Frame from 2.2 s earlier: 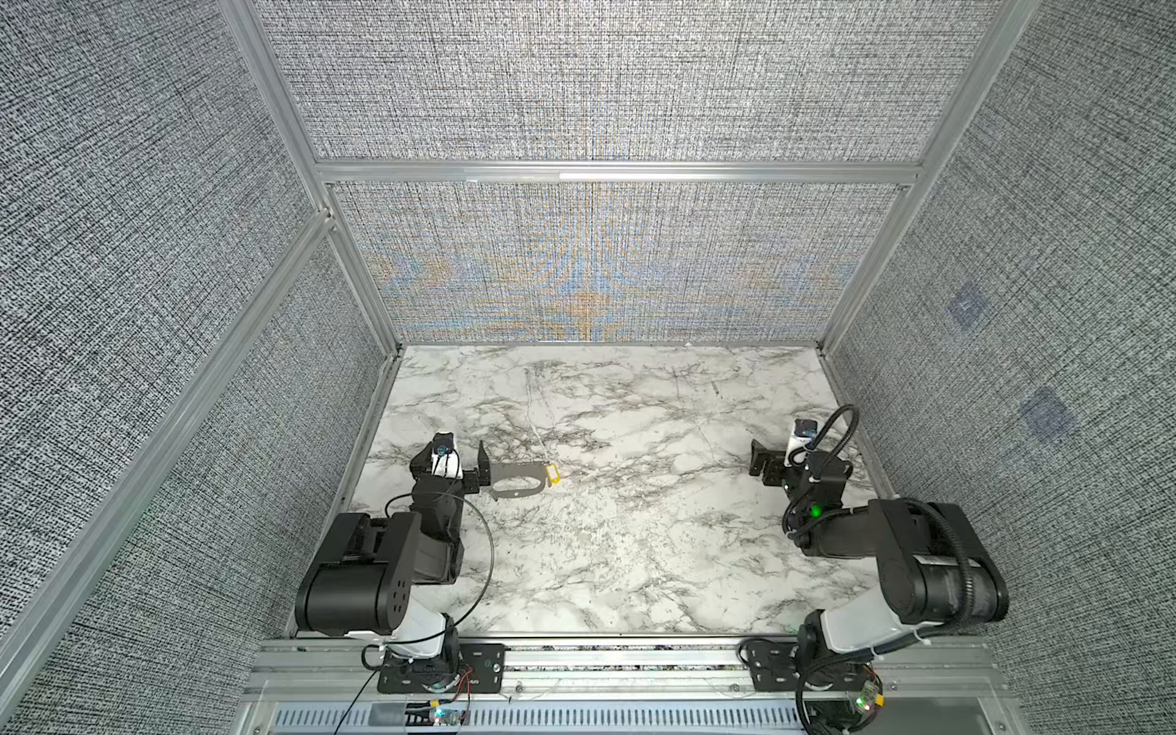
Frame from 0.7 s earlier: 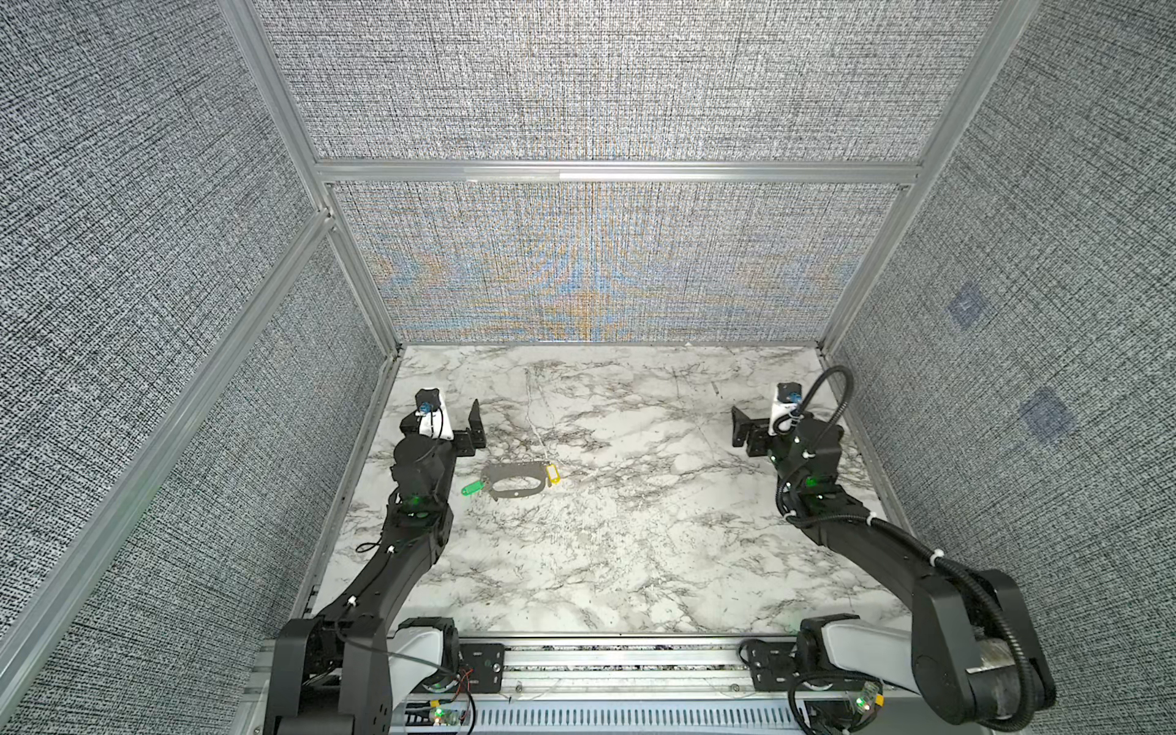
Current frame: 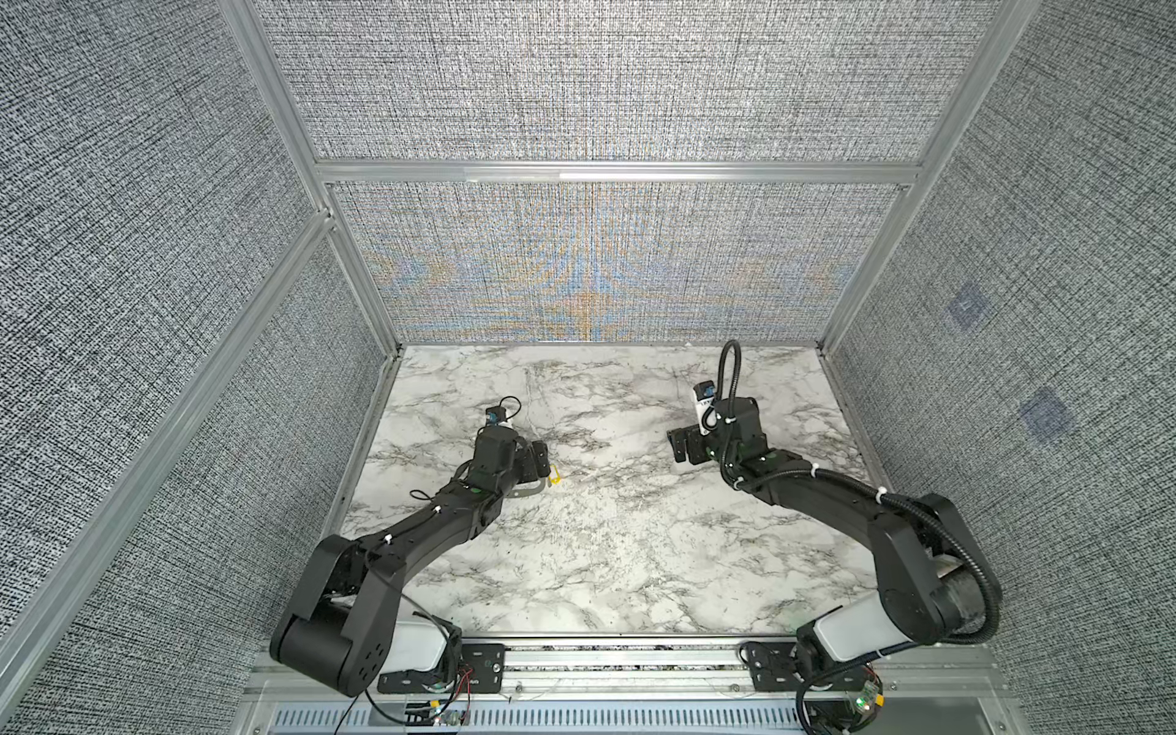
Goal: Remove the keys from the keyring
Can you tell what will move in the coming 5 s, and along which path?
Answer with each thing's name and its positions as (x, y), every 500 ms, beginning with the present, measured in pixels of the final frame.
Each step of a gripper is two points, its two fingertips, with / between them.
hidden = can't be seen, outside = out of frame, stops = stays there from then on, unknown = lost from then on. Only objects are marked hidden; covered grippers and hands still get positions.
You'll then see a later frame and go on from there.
left gripper: (522, 461)/(548, 467) (531, 474)/(553, 479) (540, 487)/(557, 491) (535, 488)/(551, 489) (507, 471)/(528, 468) (496, 468)/(518, 462) (497, 474)/(518, 467) (501, 475)/(521, 470) (508, 474)/(526, 469) (521, 474)/(538, 473) (542, 481)/(555, 483)
right gripper: (671, 443)/(698, 447) (673, 448)/(699, 451) (675, 454)/(700, 455) (653, 462)/(674, 465) (595, 475)/(610, 485) (557, 482)/(569, 496) (552, 482)/(564, 498) (554, 482)/(566, 498) (555, 482)/(567, 497) (566, 473)/(580, 489) (602, 466)/(617, 485)

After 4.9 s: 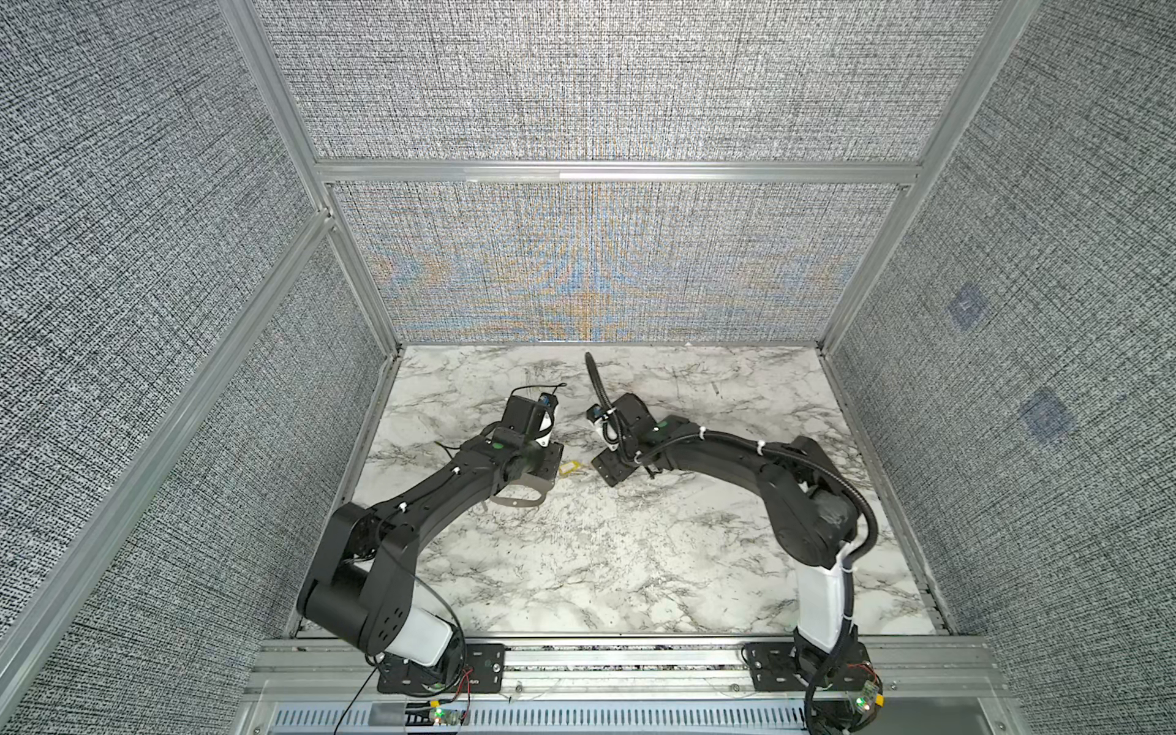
grey metal keyring plate: (522, 489) (522, 489) (522, 489) (522, 489) (522, 489) (522, 488) (544, 479) (595, 457) (602, 462) (619, 469) (626, 477)
key with yellow tag: (570, 469) hidden hidden hidden hidden hidden hidden hidden (622, 458) (634, 461) (642, 469)
key with green tag: hidden hidden hidden hidden hidden hidden hidden hidden (597, 486) (612, 492) (618, 497)
left gripper: (540, 481)/(553, 483) (548, 480)/(561, 484) (553, 480)/(565, 486) (551, 481)/(564, 487) (550, 483)/(563, 488) (550, 483)/(562, 488) (566, 472)/(571, 474) (599, 446)/(603, 448) (618, 439)/(621, 442) (628, 445)/(632, 448) (636, 453)/(638, 457)
right gripper: (595, 467)/(610, 485) (630, 463)/(643, 483) (650, 461)/(663, 481) (649, 461)/(661, 481) (647, 463)/(661, 483) (647, 463)/(662, 483) (653, 460)/(668, 477) (655, 454)/(667, 454) (657, 457)/(668, 454) (650, 463)/(661, 458) (651, 480)/(664, 466)

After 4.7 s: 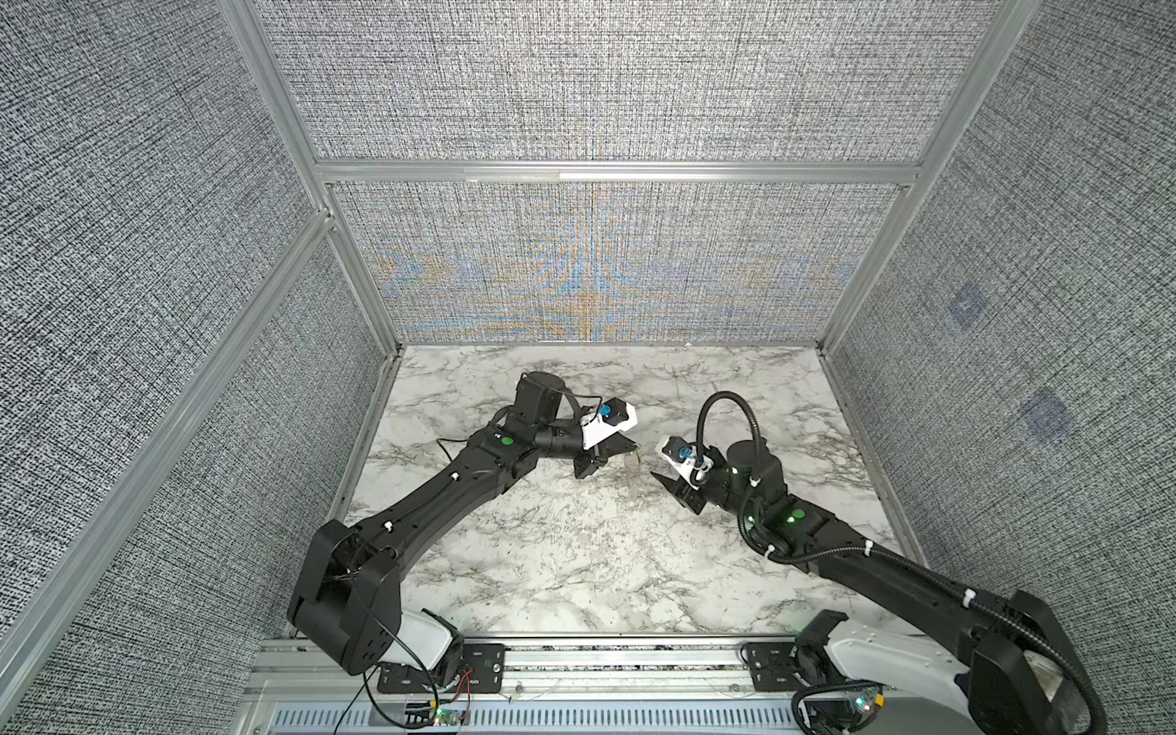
grey metal keyring plate: (625, 469) (627, 482) (629, 494) (629, 500) (630, 493) (636, 473) (641, 476) (641, 481) (640, 486) stops
key with yellow tag: (639, 461) (643, 473) (643, 484) (639, 488) (641, 481) (652, 465) (649, 467) (650, 470) (648, 475) (645, 479) (642, 483)
key with green tag: (617, 491) (619, 501) (622, 510) (623, 514) (621, 509) (620, 493) (623, 492) (626, 498) (625, 501) (626, 505) (633, 511)
left gripper: (634, 443)/(638, 447) (637, 458)/(639, 462) (638, 472)/(638, 475) (636, 475)/(636, 479) (638, 467)/(638, 471) (646, 446)/(646, 450) (647, 445)/(647, 448) (647, 455)/(647, 459) (646, 459)/(646, 463) (641, 456)/(643, 470) (628, 452)/(635, 475)

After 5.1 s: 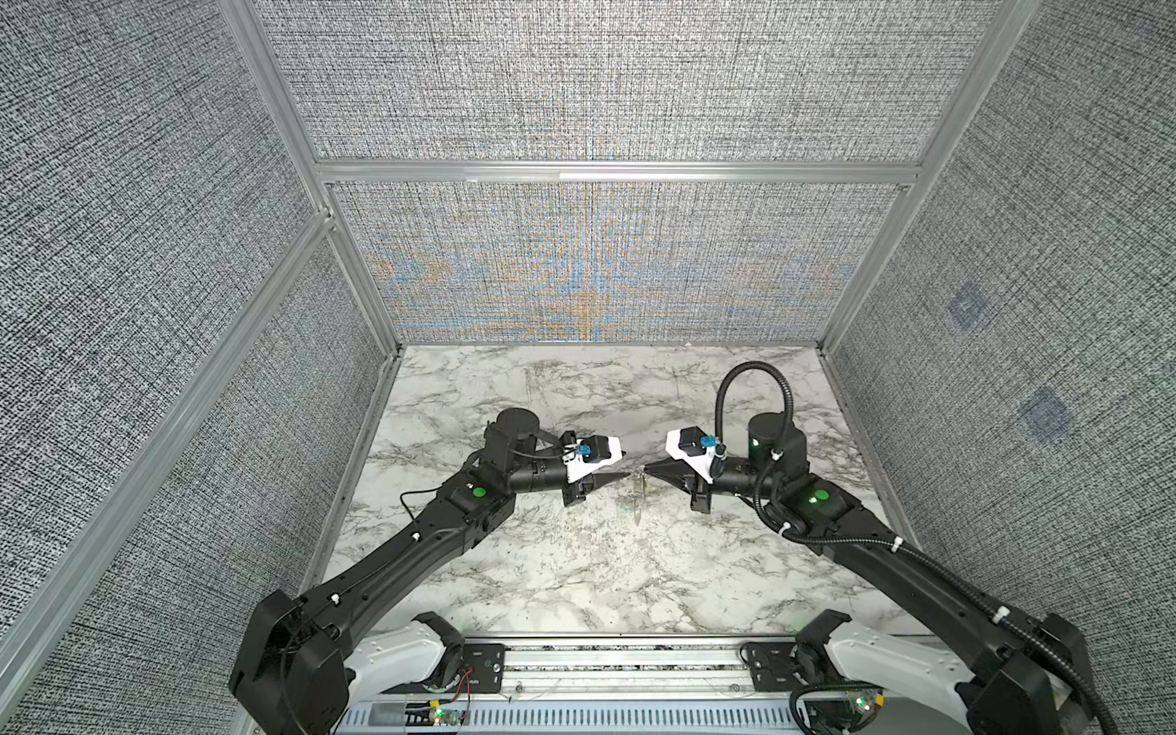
left gripper: (625, 454)/(632, 474) (639, 454)/(641, 467) (646, 457)/(647, 467) (651, 458)/(651, 466) stops
right gripper: (643, 470)/(643, 467) (643, 470)/(643, 467) (643, 469)/(643, 466) (643, 469)/(643, 465) (643, 470)/(643, 466) (643, 469)/(643, 466) (646, 470)/(647, 465) (654, 477)/(658, 464) (652, 484)/(661, 464) (658, 481)/(667, 462) (668, 478)/(676, 464)

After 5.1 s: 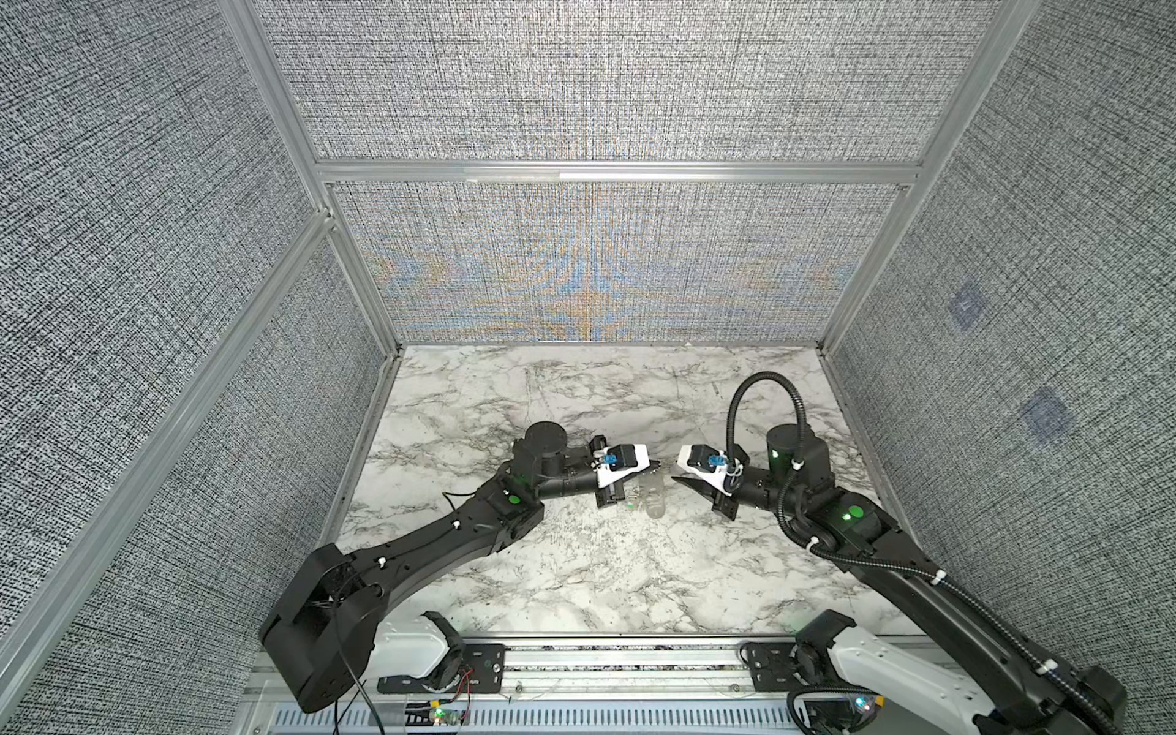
left gripper: (661, 461)/(661, 465) (656, 476)/(656, 480) (662, 477)/(662, 481) (667, 478)/(667, 481) (667, 474)/(667, 482) (652, 461)/(656, 484) (652, 471)/(656, 489) (658, 475)/(659, 481) (661, 469)/(661, 472) (666, 469)/(666, 473) (672, 472)/(673, 475)

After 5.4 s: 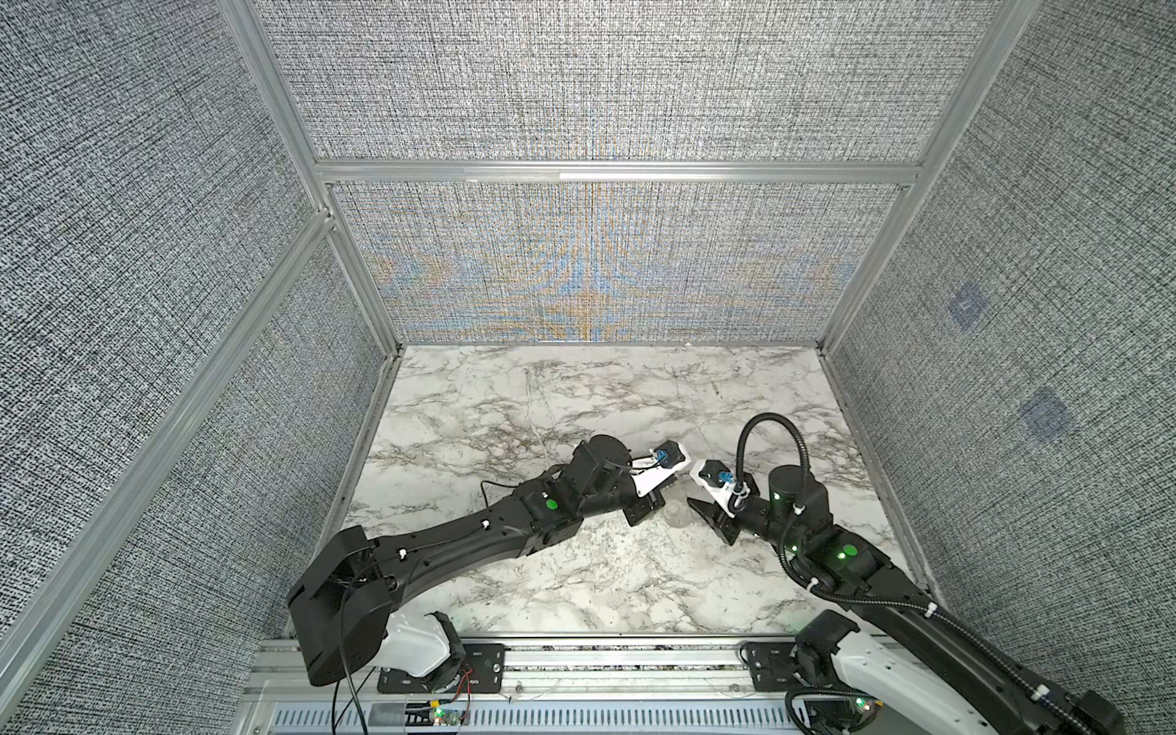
left gripper: (676, 474)/(678, 478) (669, 473)/(669, 476) (674, 473)/(674, 477) (680, 474)/(680, 478) (683, 473)/(683, 476) (681, 472)/(681, 476) (675, 465)/(675, 469) (671, 462)/(671, 465) (670, 457)/(671, 461) stops
right gripper: (687, 500)/(695, 472) (684, 504)/(696, 477) (677, 505)/(687, 481) (679, 500)/(683, 481) (686, 493)/(688, 477) (686, 487)/(685, 476) (682, 478)/(682, 469) (679, 472)/(679, 465) (676, 468)/(676, 462) stops

